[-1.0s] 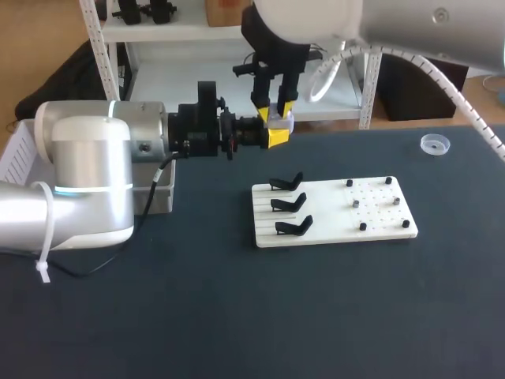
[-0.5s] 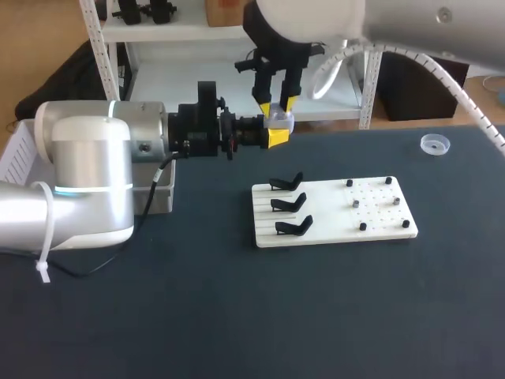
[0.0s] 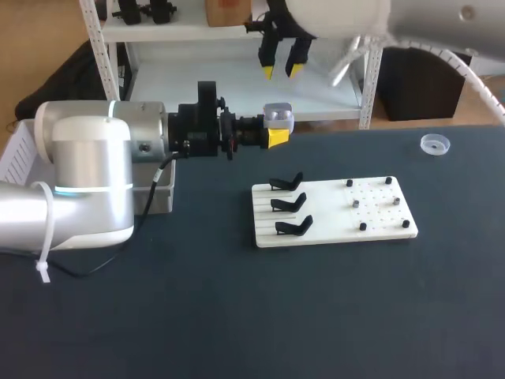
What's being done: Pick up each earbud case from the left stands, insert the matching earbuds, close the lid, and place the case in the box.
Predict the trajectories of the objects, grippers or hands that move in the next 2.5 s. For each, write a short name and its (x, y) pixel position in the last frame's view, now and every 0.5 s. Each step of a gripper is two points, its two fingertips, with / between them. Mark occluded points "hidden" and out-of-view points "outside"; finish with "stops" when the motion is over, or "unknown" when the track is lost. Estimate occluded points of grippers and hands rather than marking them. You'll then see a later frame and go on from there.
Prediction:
lavender earbud case: (279, 122) (279, 122) (279, 122) (256, 110) (180, 94) (119, 101)
robot's left gripper: (286, 127)/(287, 134) (286, 127)/(287, 134) (286, 127)/(288, 134) (276, 111)/(278, 118) (186, 88)/(188, 95) (103, 119)/(105, 126)
robot's right gripper: (271, 75)/(288, 74) (275, 98)/(290, 98) (276, 109)/(293, 109) (293, 86)/(329, 100) (314, 98)/(359, 121) (314, 98)/(359, 121)

